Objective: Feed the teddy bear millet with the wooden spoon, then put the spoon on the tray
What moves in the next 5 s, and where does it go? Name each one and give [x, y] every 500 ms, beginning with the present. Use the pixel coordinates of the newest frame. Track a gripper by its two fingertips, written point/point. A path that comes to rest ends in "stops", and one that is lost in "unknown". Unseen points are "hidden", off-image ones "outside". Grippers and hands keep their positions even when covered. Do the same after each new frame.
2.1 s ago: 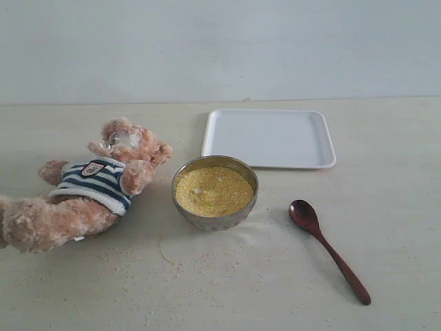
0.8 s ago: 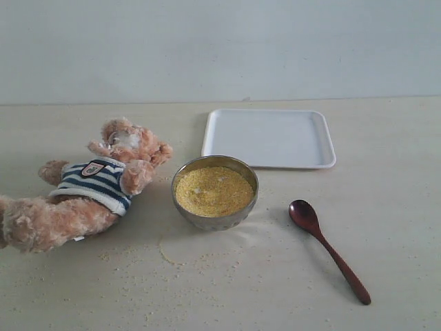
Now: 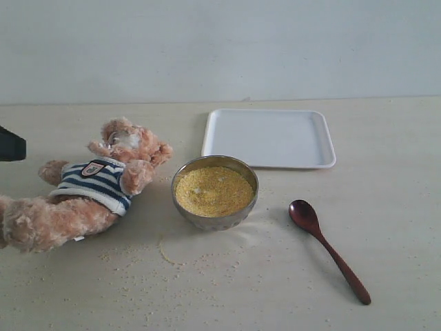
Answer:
teddy bear in striped sweater: [85, 189] [85, 189] [91, 187] [100, 183] [101, 177] [80, 152] [74, 194] [70, 223] [70, 241] [69, 249] [62, 245]
left gripper: [25, 156]/[25, 141] [39, 157]/[41, 145] [71, 175]/[66, 160] [109, 179]/[90, 159] [93, 175]/[87, 147] [74, 151]/[50, 121] [60, 192]/[32, 164] [51, 222]/[21, 195] [51, 243]/[21, 216] [50, 252]/[21, 225] [42, 247]/[13, 221]

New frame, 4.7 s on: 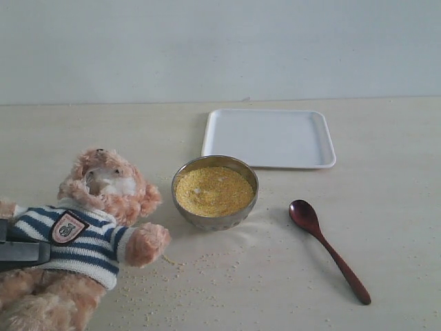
teddy bear in striped sweater: [69, 250] [57, 241] [51, 237] [47, 235] [43, 232] stops
left gripper: [50, 253]/[21, 226] [37, 243]/[9, 218] [31, 240]/[5, 216] [25, 238]/[2, 215] [20, 237]/[0, 214] stops
right gripper: outside outside outside outside outside outside outside [368, 226]/[387, 189] [361, 236]/[376, 201] [351, 254]/[358, 223] [349, 281]/[347, 249]

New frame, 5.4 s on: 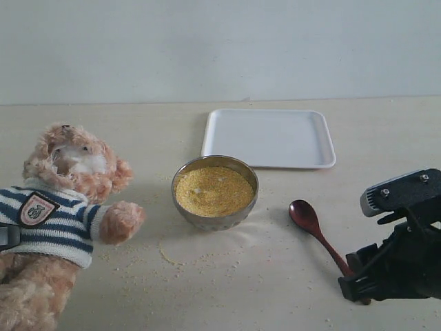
dark wooden spoon: [327, 247] [327, 247] [327, 247] [327, 247] [325, 248] [326, 248] [325, 250] [328, 233] [300, 164] hidden hidden
right gripper: [345, 291]/[350, 258] [340, 295]/[348, 265] [327, 298]/[329, 266] [310, 284]/[318, 255] [314, 288]/[322, 261] [329, 301]/[333, 277] [339, 290]/[344, 279] [349, 257]/[354, 246] [322, 174]/[325, 165] [283, 165]/[286, 157] [268, 170]/[271, 162]

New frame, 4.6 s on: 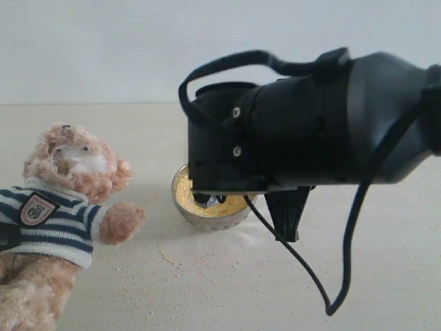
dark wooden spoon: hidden hidden hidden hidden hidden hidden [258, 194] [255, 193] [252, 192] [243, 191] [212, 185]
right gripper: [276, 165]/[278, 157] [266, 171]/[269, 163] [258, 178]/[261, 170] [257, 190]/[260, 182] [262, 194]/[265, 186] [267, 199]/[270, 191] [271, 203]/[274, 195] [270, 204]/[273, 195] [268, 204]/[272, 195] [262, 204]/[265, 195] [234, 197]/[238, 188]

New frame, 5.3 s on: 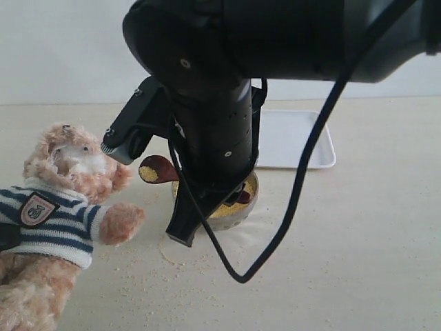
dark wooden spoon: [193, 181] [150, 170] [123, 166] hidden hidden hidden hidden [211, 139] [289, 163] [293, 153] hidden
right gripper: [218, 194]/[221, 185] [179, 185]/[182, 175] [155, 176]/[158, 166] [132, 167]/[135, 158] [120, 166]/[123, 157] [122, 168]/[124, 158] [152, 159]/[155, 149] [240, 155]/[243, 145] [311, 184]/[316, 174] [317, 163]/[320, 154] [285, 168]/[288, 159]

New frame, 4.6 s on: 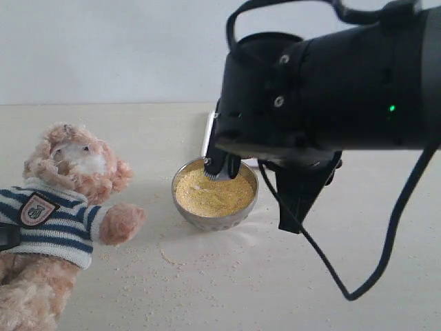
dark wooden spoon: [284, 154] hidden hidden hidden hidden hidden [241, 197] [249, 200] [237, 190] [239, 197] [237, 193]
right gripper: [307, 163]/[309, 154] [282, 168]/[285, 159] [259, 173]/[261, 165] [245, 181]/[248, 173] [233, 188]/[235, 180] [234, 192]/[237, 184] [260, 206]/[262, 198] [269, 209]/[272, 201] [257, 200]/[260, 192] [259, 209]/[262, 201] [258, 207]/[262, 199]

